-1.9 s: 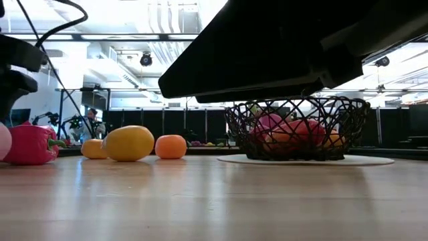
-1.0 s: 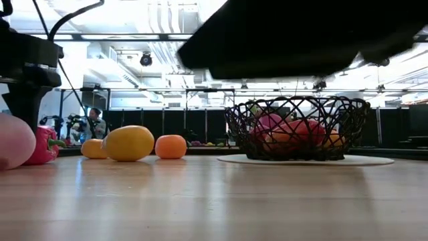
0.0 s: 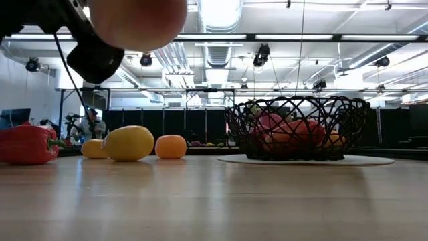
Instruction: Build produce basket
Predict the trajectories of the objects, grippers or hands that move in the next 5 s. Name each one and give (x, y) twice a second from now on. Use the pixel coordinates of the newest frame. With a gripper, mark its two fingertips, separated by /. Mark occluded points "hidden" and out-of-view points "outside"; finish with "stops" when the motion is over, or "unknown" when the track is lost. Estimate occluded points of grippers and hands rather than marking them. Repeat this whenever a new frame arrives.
pink peach with leaf: (137, 11) (142, 8) (148, 5) (151, 24) (152, 63) (152, 59) (152, 58) (150, 59) (163, 80) (239, 52) (299, 85)
robot's left gripper: (158, 26)/outside (165, 20)/outside (166, 19)/outside (163, 46)/(138, 4) (162, 70)/(150, 33) (162, 68)/(152, 27) (162, 68)/(151, 27) (163, 67)/(152, 26) (171, 66)/(154, 28) (162, 75)/(152, 46) (170, 113)/(162, 93)
robot's right gripper: outside outside outside outside (207, 47)/(207, 47) (182, 40)/(188, 36) (179, 65)/(186, 59) (170, 61)/(172, 59) (176, 66)/(176, 66) (255, 45)/(255, 45) (304, 81)/(304, 81)

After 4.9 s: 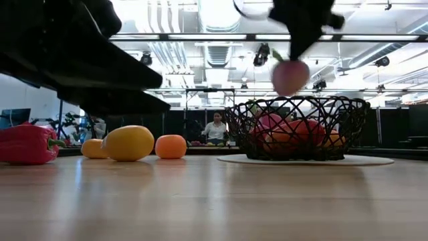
pink peach with leaf: (290, 77) (334, 115) (337, 125) stops
red bell pepper: (27, 145) (27, 145) (27, 145) (27, 145) (27, 145) (27, 145) (29, 145) (32, 139) (116, 77) (189, 111) (190, 123)
robot's left gripper: (167, 108)/(160, 87) (176, 109)/(169, 86) (188, 88)/(181, 47) (149, 43)/(144, 18) (78, 73)/(65, 59) (41, 106)/(16, 117) (47, 135)/(10, 150) (49, 140)/(22, 150) (163, 73)/(126, 38) (219, 130)/(207, 127) (216, 133)/(204, 134)
robot's right gripper: (292, 69)/(292, 69) (330, 109)/(330, 109) (328, 117)/(331, 116) (302, 83)/(310, 83) outside/(300, 5) (286, 17)/(288, 26) outside outside (309, 8)/(303, 27) (204, 37)/(214, 49) (189, 73)/(199, 81)

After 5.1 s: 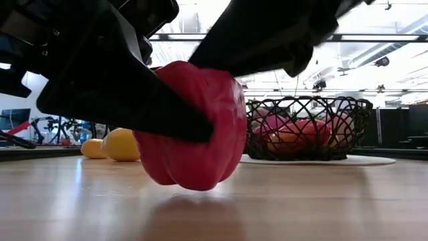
red bell pepper: (190, 125) (190, 133) (242, 89) (291, 62) (300, 97) (290, 121) (302, 130) stops
robot's left gripper: (216, 133)/(204, 133) (215, 137)/(195, 142) (210, 106)/(170, 111) (162, 94)/(147, 89) (163, 122)/(148, 119) (164, 122)/(149, 119) (164, 121)/(150, 117) (157, 90)/(145, 76) (124, 66)/(127, 54) (103, 111)/(115, 113) (97, 134)/(101, 142)
robot's right gripper: (187, 86)/(197, 93) (185, 99)/(187, 99) (219, 71)/(220, 71) (290, 41)/(290, 41) (298, 95)/(298, 95) (276, 109)/(276, 109) (281, 119)/(285, 120) (269, 79)/(278, 81) (267, 36)/(274, 45) (245, 107)/(253, 109) (225, 77)/(234, 79)

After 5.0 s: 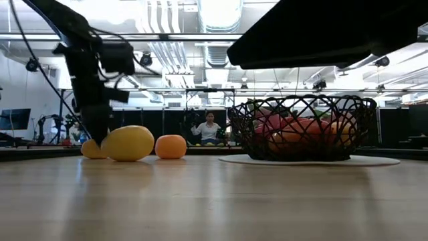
small yellow fruit: (96, 149) (99, 139) (131, 85) (184, 67) (238, 91) (256, 109) (255, 122) (254, 126) stops
large yellow mango: (128, 143) (128, 143) (128, 143) (128, 143) (128, 143) (128, 143) (128, 143) (128, 143) (128, 143) (128, 143) (123, 136)
robot's left gripper: (97, 134)/(101, 142) (93, 146)/(95, 152) (120, 93)/(125, 89) (209, 53)/(215, 43) (235, 97)/(247, 94) (240, 104)/(252, 99) (241, 86)/(256, 75) (189, 28)/(196, 23) (102, 84)/(102, 85) (130, 105)/(123, 106) (138, 137)/(129, 141)
robot's right gripper: (225, 77)/(234, 79) (226, 74)/(235, 77) outside outside outside outside outside outside outside outside outside

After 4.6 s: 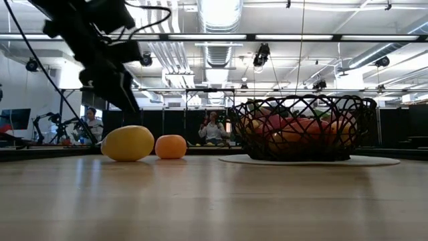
large yellow mango: (128, 143) (121, 135) (115, 126) (133, 87) (190, 3) (194, 0) (193, 0) (267, 13) (325, 31) (318, 70) (322, 99)
robot's left gripper: (136, 107)/(131, 109) (136, 143)/(127, 147) (115, 138)/(103, 143) (181, 57)/(168, 40) outside outside outside outside (174, 50)/(168, 28) (180, 99)/(180, 85) (181, 106)/(180, 94)
robot's right gripper: outside outside outside outside (261, 67)/(277, 81) outside/(233, 21) outside/(220, 1) (215, 2)/(245, 32) (321, 61)/(337, 69) (315, 94)/(321, 87) (334, 110)/(336, 103)

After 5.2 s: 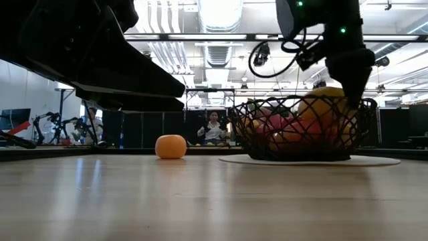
red bell pepper: (305, 132) (307, 132) (309, 133) (309, 133) (311, 130) stops
large yellow mango: (326, 107) (311, 106) (291, 110) (275, 116) (271, 119) (267, 123) stops
orange tangerine: (171, 147) (171, 147) (171, 147) (171, 147) (171, 147) (171, 147) (171, 147) (171, 147) (172, 147) (170, 144) (169, 78)
robot's left gripper: (181, 106)/(180, 94) (180, 106)/(180, 94) (181, 105)/(180, 93) (181, 105)/(181, 93) (183, 101)/(183, 86) (162, 55)/(167, 30) (154, 90)/(162, 88) (169, 120)/(179, 123) (165, 147)/(176, 151) (166, 151)/(172, 152) (187, 120)/(185, 102)
robot's right gripper: (348, 118)/(347, 109) (347, 100)/(349, 95) (305, 107)/(308, 107) (284, 85)/(290, 85) (275, 113)/(277, 112) (276, 85)/(277, 84) (306, 22)/(307, 23) (385, 22)/(384, 26) outside outside (379, 2)/(377, 7)

